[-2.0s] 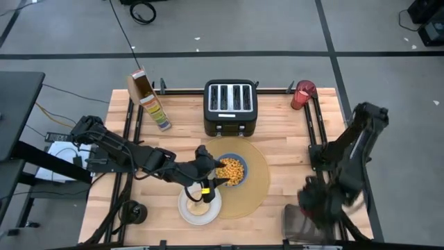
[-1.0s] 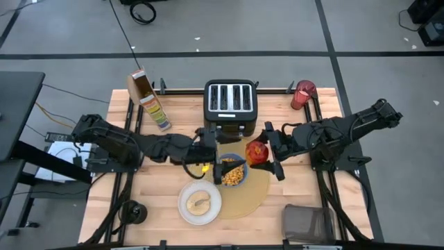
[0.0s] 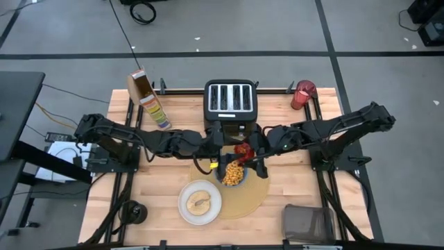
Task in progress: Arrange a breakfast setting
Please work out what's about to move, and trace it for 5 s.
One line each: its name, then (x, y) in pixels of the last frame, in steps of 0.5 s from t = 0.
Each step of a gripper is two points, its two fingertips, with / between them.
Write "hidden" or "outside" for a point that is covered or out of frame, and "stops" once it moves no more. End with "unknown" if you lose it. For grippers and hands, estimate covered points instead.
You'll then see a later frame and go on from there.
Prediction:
red apple: (244, 152) (241, 154) (239, 154) (235, 153) (229, 150) (218, 147) (207, 143) stops
robot's left gripper: (244, 144)/(246, 155) (242, 149)/(243, 155) (241, 152)/(241, 152) (241, 150)/(241, 151) (229, 146)/(229, 147) (217, 139)/(218, 140) (211, 139)/(211, 139) (212, 143)/(212, 144) (212, 144)/(213, 146) (211, 143)/(212, 147) (209, 141)/(211, 145)
robot's right gripper: (237, 165)/(236, 147) (235, 166)/(234, 149) (233, 168)/(232, 150) (234, 168)/(233, 147) (251, 153)/(252, 133) (258, 157)/(261, 139) (256, 161)/(260, 145) (252, 164)/(257, 148) stops

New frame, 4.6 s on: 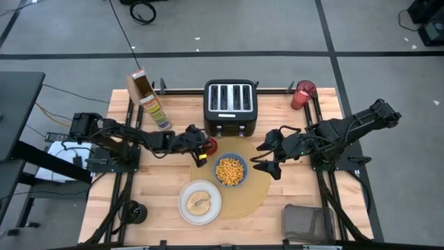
red translucent cup: (302, 95) (302, 95) (302, 95) (302, 95) (302, 95) (303, 94) (285, 123) (267, 152) hidden hidden hidden
robot's left gripper: (211, 143)/(212, 147) (208, 141)/(210, 145) (206, 153)/(206, 157) (204, 159)/(204, 164) (205, 150)/(205, 154) (204, 155)/(204, 159) (199, 161)/(198, 165) (196, 159)/(195, 164) (196, 161)/(195, 165) (194, 167)/(193, 172) (194, 167)/(193, 172)
robot's right gripper: (253, 167)/(256, 151) (251, 160)/(256, 144) (276, 111)/(289, 103) (290, 94)/(301, 90) (291, 95)/(297, 93) (295, 95)/(295, 95) (291, 116)/(291, 116) (274, 158)/(274, 158) (261, 151)/(261, 151) (258, 153)/(258, 153) (257, 154)/(257, 154)

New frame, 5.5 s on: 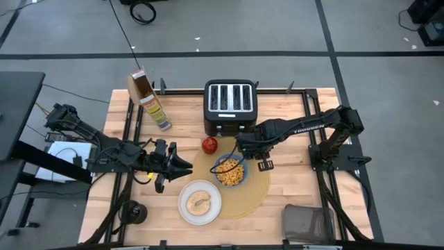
robot's left gripper: (194, 167)/(193, 172) (194, 167)/(193, 172) (195, 180)/(194, 184) (148, 217)/(149, 220) (124, 229)/(123, 237) (109, 241)/(107, 249) (110, 235)/(109, 244) (116, 228)/(116, 237) (114, 225)/(114, 234) (115, 222)/(115, 230) (115, 224)/(115, 225)
robot's right gripper: (258, 155)/(257, 151) (260, 157)/(259, 150) (248, 143)/(248, 136) (249, 139)/(250, 132) (240, 146)/(241, 139) (237, 145)/(237, 137) (236, 141)/(237, 134) stops

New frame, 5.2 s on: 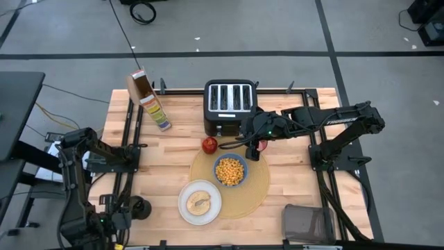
metal spoon: (132, 208) hidden hidden hidden hidden (192, 147) (226, 123) (244, 105) (259, 94) (261, 79) (258, 74)
robot's left gripper: (115, 223)/(115, 224) (113, 223)/(113, 223) (105, 216)/(105, 217) (116, 196)/(116, 197) (147, 163)/(147, 164) (158, 159)/(157, 159) (199, 147)/(199, 147) (208, 120)/(208, 120) (231, 106)/(231, 107) (238, 90)/(238, 91) (237, 84)/(237, 84)
robot's right gripper: (235, 139)/(236, 132) (235, 139)/(236, 132) (235, 144)/(236, 137) (242, 174)/(241, 166) (235, 179)/(234, 170) (229, 160)/(231, 142) (244, 129)/(245, 108) (274, 96)/(271, 78) (301, 68)/(295, 62) (293, 62)/(294, 64) (282, 62)/(285, 65)

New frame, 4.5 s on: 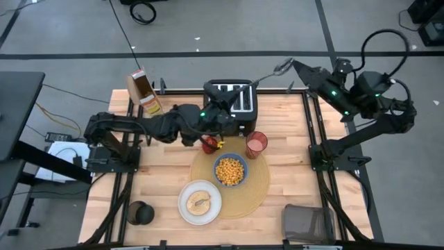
metal spoon: (261, 79) (258, 74) (263, 72) (268, 70) (282, 71) (283, 136) (276, 181) (265, 195) (260, 193) (257, 191) (257, 188)
robot's left gripper: (238, 90)/(238, 91) (237, 84)/(237, 84) (237, 85)/(237, 85) (237, 85)/(237, 86) (226, 85)/(230, 94) (206, 101)/(215, 115) (198, 112)/(207, 124) (198, 112)/(206, 123) (197, 113)/(205, 125) (196, 117)/(204, 129) (195, 117)/(203, 129)
robot's right gripper: (293, 62)/(294, 64) (282, 62)/(285, 65) (271, 58)/(273, 61) (271, 58)/(272, 59) (291, 52)/(291, 52) (284, 115)/(284, 115) (265, 173)/(265, 172) (260, 182)/(260, 182) (254, 175)/(254, 175) stops

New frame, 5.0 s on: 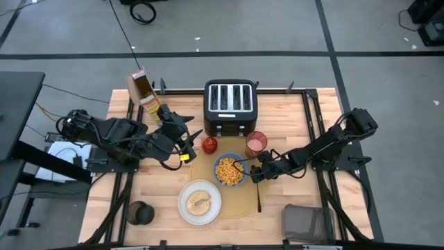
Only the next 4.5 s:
robot's right gripper: (252, 175)/(253, 175) (251, 174)/(254, 174) (255, 185)/(257, 182) (251, 190)/(253, 186) (249, 190)/(252, 187) (252, 188)/(252, 187) (261, 183)/(261, 183) (255, 176)/(256, 176) stops

